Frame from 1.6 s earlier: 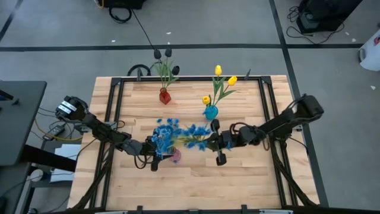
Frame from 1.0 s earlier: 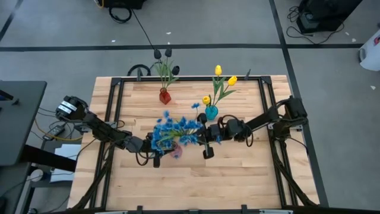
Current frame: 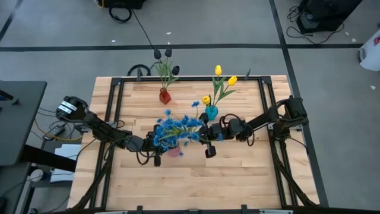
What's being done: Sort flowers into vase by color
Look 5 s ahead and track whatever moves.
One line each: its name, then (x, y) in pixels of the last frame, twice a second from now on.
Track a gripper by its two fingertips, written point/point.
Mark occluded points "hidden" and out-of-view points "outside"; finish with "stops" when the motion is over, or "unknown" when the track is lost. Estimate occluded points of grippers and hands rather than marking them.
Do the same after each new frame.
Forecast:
blue flower bunch: (186, 130) (190, 128) (194, 127) (198, 125) (186, 144) (185, 154) (178, 154) (179, 150) (180, 145) (179, 141) (176, 138)
robot's left gripper: (175, 142)/(176, 146) (175, 142)/(176, 146) (173, 145)/(173, 153) (169, 152)/(168, 161) (173, 154)/(173, 163) (175, 144)/(176, 156) (180, 140)/(182, 150) (181, 142)/(182, 146) (180, 137)/(181, 141) stops
robot's right gripper: (188, 137)/(188, 136) (187, 141)/(187, 141) (184, 141)/(184, 141) (197, 134)/(197, 134) (188, 150)/(188, 150) (185, 153)/(185, 153) (177, 151)/(177, 151) (174, 145)/(174, 145) (177, 139)/(177, 139) (176, 137)/(176, 136) (177, 139)/(178, 131)

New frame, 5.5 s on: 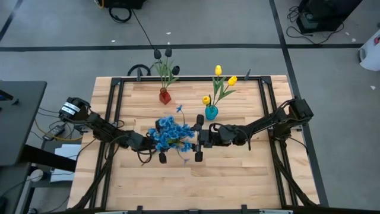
pink glass vase: (178, 144) (179, 143) (181, 139) (194, 136) (202, 139) (201, 141) stops
blue flower bunch: (176, 136) (177, 129) (180, 121) (195, 117) (205, 119) (204, 123) stops
blue flower bunch: (167, 133) (169, 129) (174, 121) (188, 117) (199, 119) (198, 123) stops
blue flower bunch: (164, 137) (164, 137) (164, 137) (164, 137) (164, 137) (164, 137) (164, 137) (164, 137) (164, 137) (168, 145) (172, 155)
robot's left gripper: (180, 136)/(180, 140) (180, 135)/(180, 140) (182, 129)/(183, 133) (197, 126)/(197, 130) (206, 130)/(207, 134) (205, 131)/(206, 138) (188, 139)/(187, 147) (158, 148)/(160, 154) (158, 146)/(160, 151) (159, 142)/(160, 142) (155, 158)/(155, 159)
robot's right gripper: (178, 141)/(179, 131) (181, 136)/(182, 125) (199, 136)/(201, 125) (219, 133)/(222, 123) (228, 130)/(232, 123) (227, 132)/(230, 124) (227, 133)/(230, 125) (224, 134)/(227, 126) (222, 135)/(225, 127) stops

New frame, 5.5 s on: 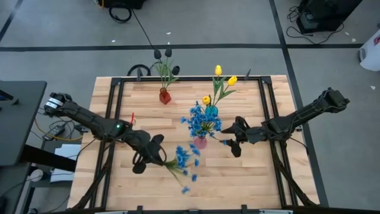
blue flower bunch: (176, 165) (177, 165) (179, 163) (179, 163) (178, 162) (176, 155) (173, 148) (171, 143) (171, 143) (172, 142) (173, 138)
robot's left gripper: (163, 163)/(163, 164) (165, 165)/(164, 166) (168, 163)/(168, 163) (168, 163)/(168, 163) (166, 161)/(165, 161) (159, 148)/(159, 149) (157, 147)/(158, 150) (154, 144)/(155, 150) (155, 146)/(156, 152) (157, 148)/(157, 150) (158, 145)/(159, 145)

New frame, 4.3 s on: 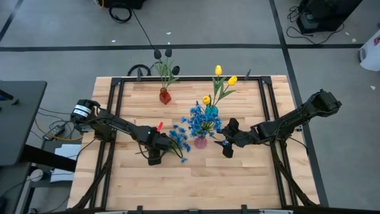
blue flower bunch: (171, 143) (174, 140) (171, 134) (171, 151) (167, 161) (177, 158) (185, 146) (188, 141) (191, 136) (192, 130) (193, 125)
robot's left gripper: (156, 147)/(156, 152) (159, 145)/(159, 145) (157, 142)/(157, 143) (157, 155)/(157, 155) (169, 159)/(169, 159) (187, 151)/(187, 151) (194, 139)/(194, 140) (195, 137)/(195, 137) (196, 137)/(196, 137) (196, 134)/(196, 135) (197, 131)/(197, 131)
robot's right gripper: (214, 142)/(217, 133) (214, 142)/(217, 133) (214, 141)/(217, 133) (207, 143)/(210, 134) (205, 141)/(208, 132) (203, 137)/(207, 129) (203, 137)/(206, 129) (202, 139)/(204, 130) (200, 143)/(202, 129) (195, 141)/(198, 129) (194, 141)/(197, 131)

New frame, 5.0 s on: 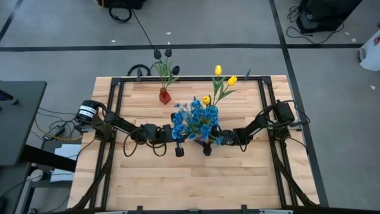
blue flower bunch: (193, 125) (205, 124) (206, 125) (206, 125) (205, 125) (205, 124) (206, 124) (210, 125) (211, 126) (210, 126) (208, 124)

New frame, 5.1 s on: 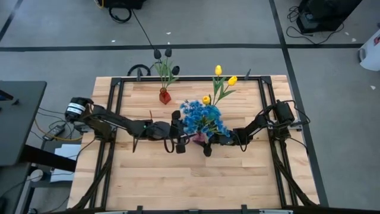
robot's left gripper: (195, 126)/(196, 134) (185, 129)/(186, 137) (173, 125)/(174, 133) (160, 115)/(162, 121) (152, 112)/(154, 118) (144, 119)/(144, 125) (146, 134)/(144, 140) (140, 139)/(137, 146) stops
robot's right gripper: (194, 141)/(196, 131) (193, 142)/(196, 131) (198, 140)/(201, 126) (215, 131)/(218, 118) (226, 117)/(230, 107) (232, 113)/(237, 101) (233, 117)/(235, 106) (234, 112)/(237, 102) stops

